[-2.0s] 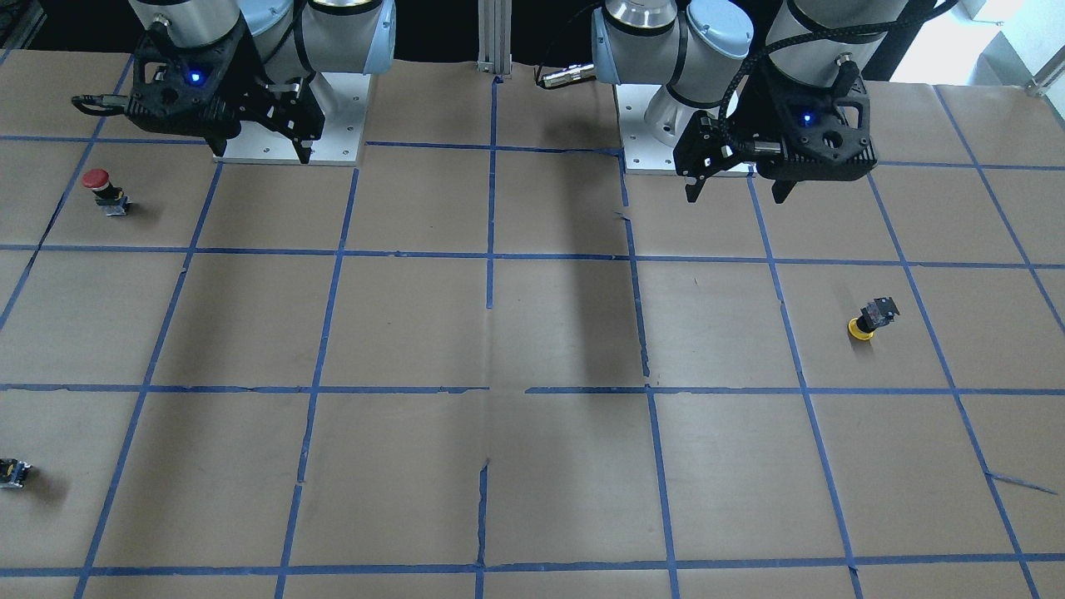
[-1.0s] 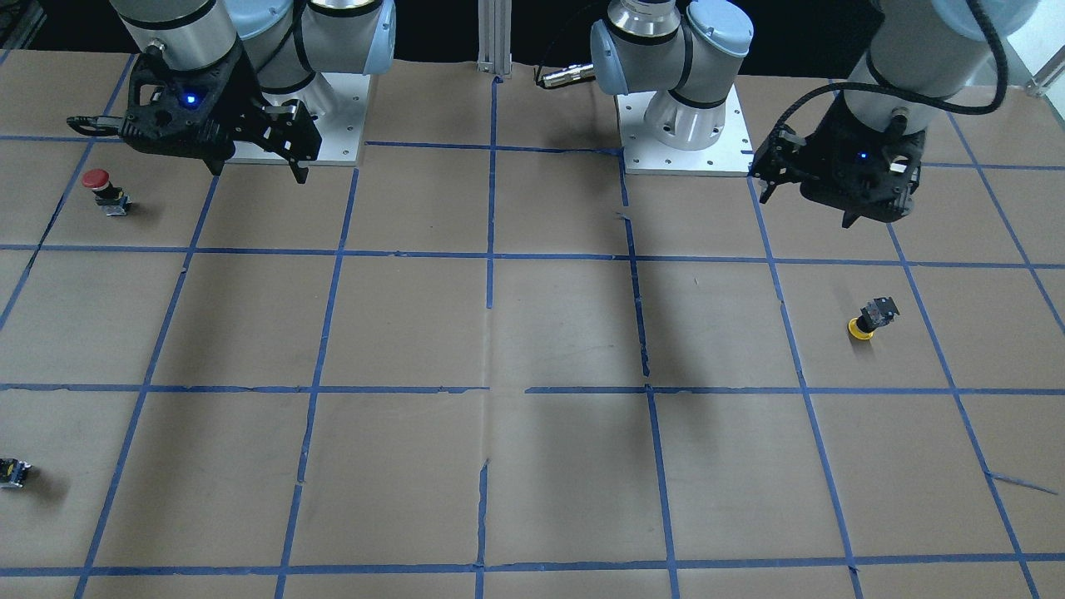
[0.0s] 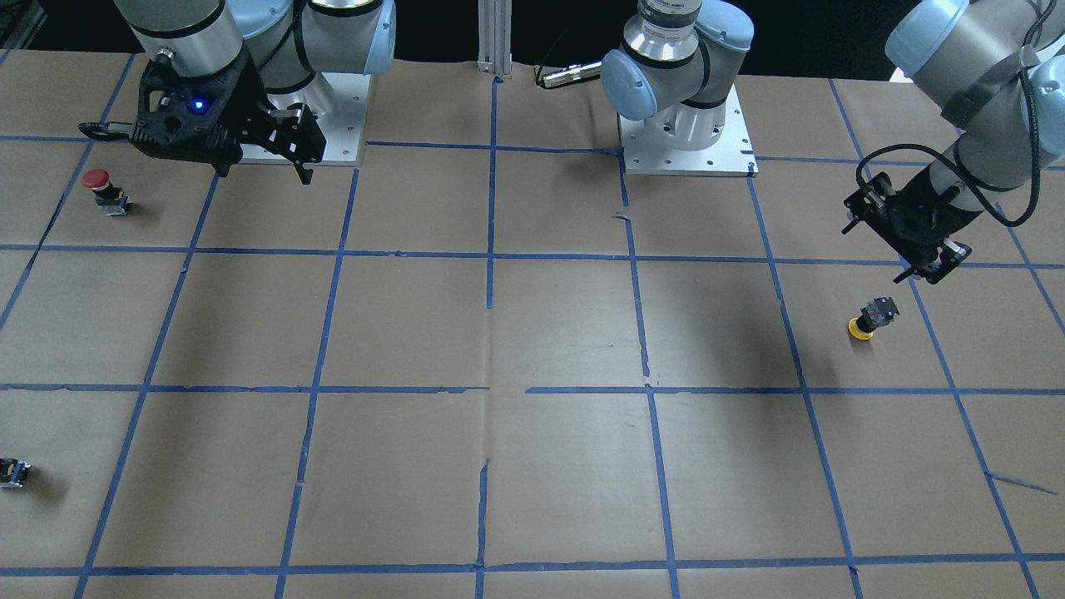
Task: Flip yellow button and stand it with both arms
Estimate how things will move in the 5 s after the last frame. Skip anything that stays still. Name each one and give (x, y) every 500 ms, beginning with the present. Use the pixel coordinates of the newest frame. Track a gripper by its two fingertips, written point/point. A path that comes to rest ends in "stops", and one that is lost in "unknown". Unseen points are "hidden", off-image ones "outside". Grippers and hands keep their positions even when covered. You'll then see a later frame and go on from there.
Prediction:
yellow push button: (872, 318) (872, 318) (872, 318) (872, 318) (872, 318) (865, 321) (858, 323) (799, 296) (709, 250) (620, 204) (538, 174)
robot's left gripper: (895, 277)/(848, 233) (912, 316)/(876, 269) (908, 330)/(883, 282) (902, 333)/(879, 285) (894, 333)/(873, 289) (882, 322)/(873, 301) (880, 327)/(869, 306) (836, 312)/(823, 287) (747, 272)/(735, 246) (639, 214)/(635, 184) (545, 175)/(544, 141)
robot's right gripper: (304, 177)/(229, 170) (299, 162)/(223, 155) (293, 149)/(214, 142) (295, 151)/(217, 144) (297, 152)/(219, 145) (297, 153)/(220, 146) (296, 153)/(219, 146) (298, 158)/(222, 149) (308, 162)/(235, 150) (358, 178)/(313, 157) (374, 174)/(353, 147)

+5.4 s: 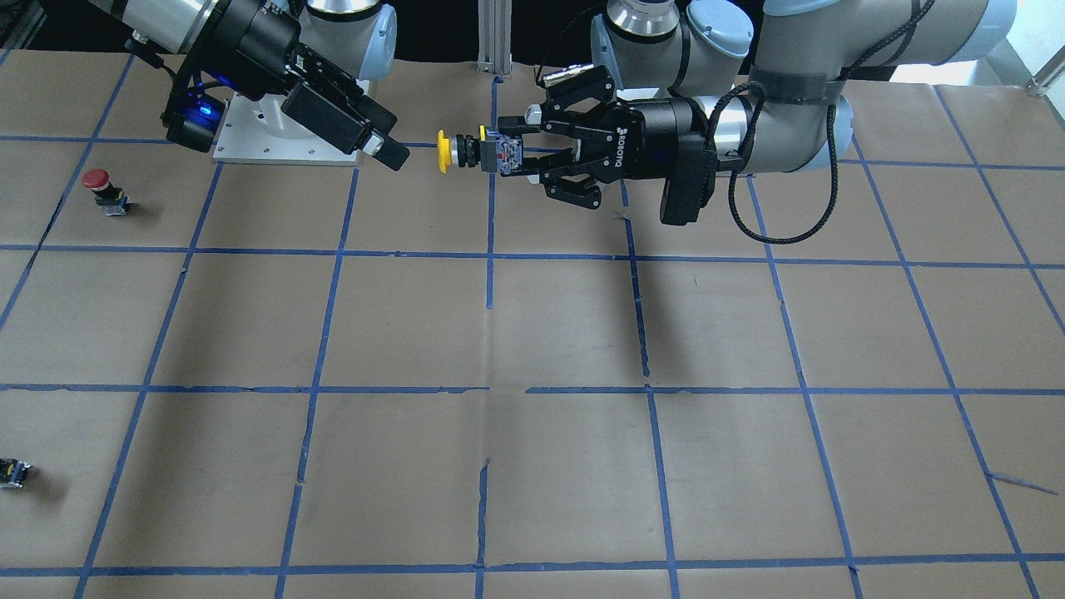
yellow push button: (479, 151) (473, 150) (467, 149) (466, 147) (459, 150) (450, 155) (442, 159) (351, 205) (264, 220) (177, 235) (100, 251)
robot's left gripper: (496, 164)/(495, 128) (485, 163)/(484, 126) (484, 162)/(483, 125) (484, 160)/(483, 123) (484, 158)/(482, 121) (486, 162)/(485, 116) (502, 178)/(501, 93) (567, 198)/(565, 124) (655, 241)/(640, 178) (746, 286)/(705, 237) (789, 288)/(727, 251)
robot's right gripper: (400, 158)/(391, 125) (414, 145)/(410, 110) (422, 158)/(420, 122) (425, 169)/(423, 130) (433, 165)/(432, 140) (435, 163)/(434, 145) (413, 175)/(414, 156) (318, 219)/(317, 203) (230, 239)/(216, 231) (164, 238)/(138, 241) (107, 243)/(77, 254)

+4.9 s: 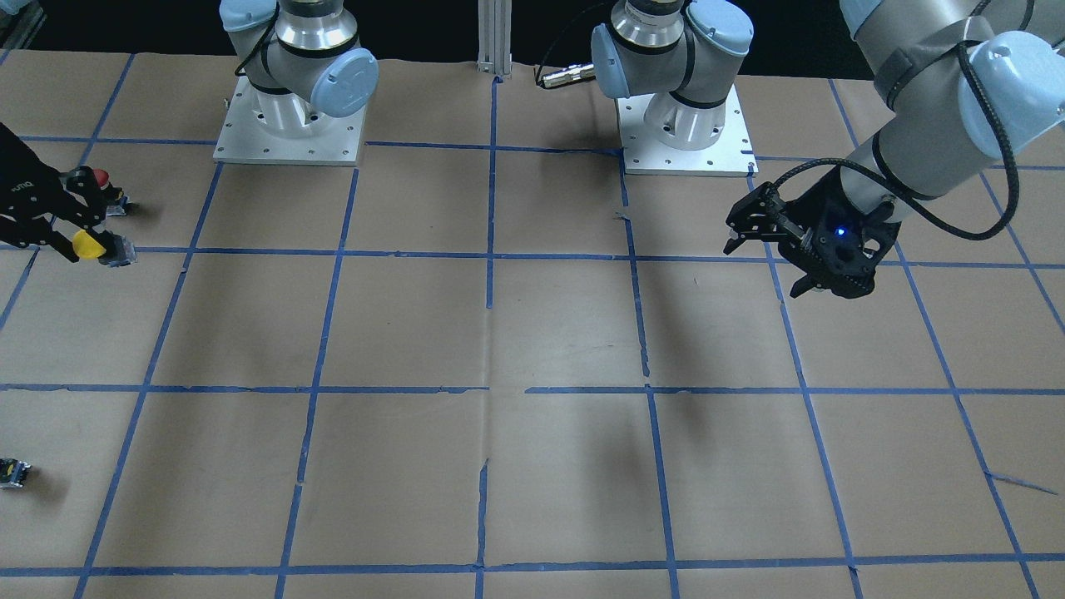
yellow push button: (103, 248) (80, 269) (57, 291) (60, 307) stops
robot's left gripper: (787, 290)/(728, 251) (767, 266)/(695, 244) (765, 244)/(689, 237) (766, 238)/(690, 238) (767, 238)/(692, 238) (768, 238)/(692, 238) (769, 238)/(693, 238) (772, 237)/(696, 237) (775, 235)/(696, 229) (786, 227)/(704, 219) (786, 226)/(704, 218)
robot's right gripper: (113, 243)/(83, 253) (74, 242)/(45, 259) (59, 277)/(33, 296) (71, 291)/(48, 311) (72, 289)/(50, 310) (71, 288)/(49, 309) (78, 289)/(57, 310) (75, 267)/(25, 312) (55, 229)/outside (68, 217)/outside (92, 219)/(30, 208)

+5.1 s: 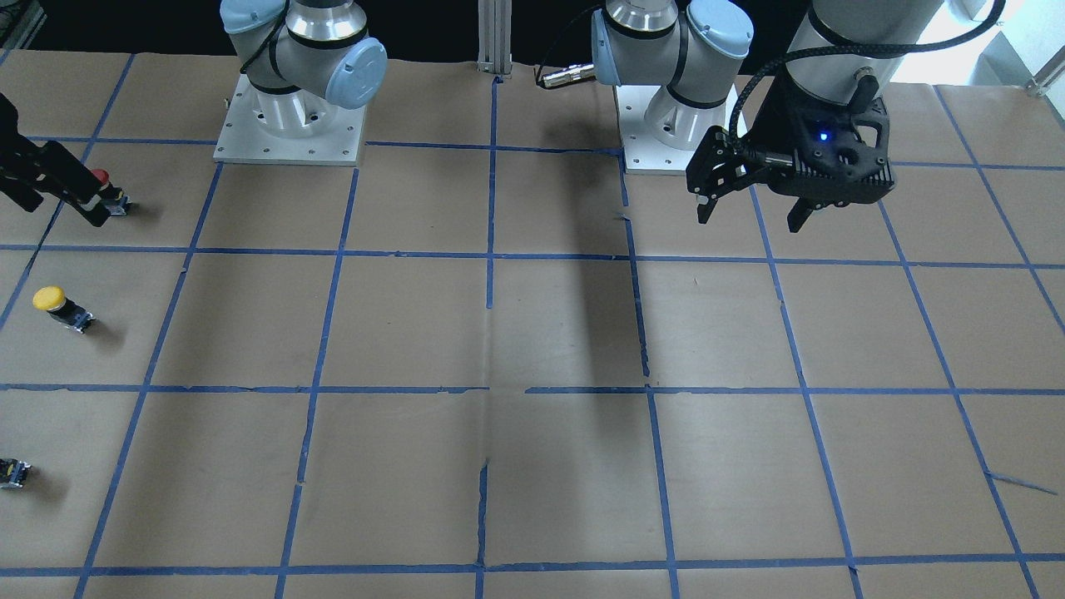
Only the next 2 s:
robot's right gripper: (101, 219)/(40, 205) (186, 210)/(125, 187) (262, 191)/(194, 165) (303, 163)/(229, 142) (283, 164)/(208, 143)

